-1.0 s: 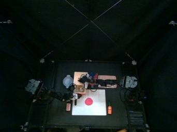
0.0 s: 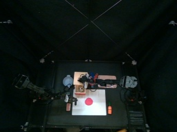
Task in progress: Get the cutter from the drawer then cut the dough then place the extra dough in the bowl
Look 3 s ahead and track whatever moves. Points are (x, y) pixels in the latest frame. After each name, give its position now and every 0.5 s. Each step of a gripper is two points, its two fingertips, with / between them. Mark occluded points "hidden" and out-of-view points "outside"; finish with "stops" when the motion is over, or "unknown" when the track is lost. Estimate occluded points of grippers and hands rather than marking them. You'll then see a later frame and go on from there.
left gripper: (77, 99)/(77, 101) (73, 93)/(72, 95) (73, 88)/(73, 90) stops
right gripper: (78, 80)/(78, 81) (79, 84)/(79, 86) (80, 88)/(80, 90) (81, 88)/(81, 91) (81, 88)/(81, 90) (80, 88)/(80, 89) (79, 87)/(79, 89)

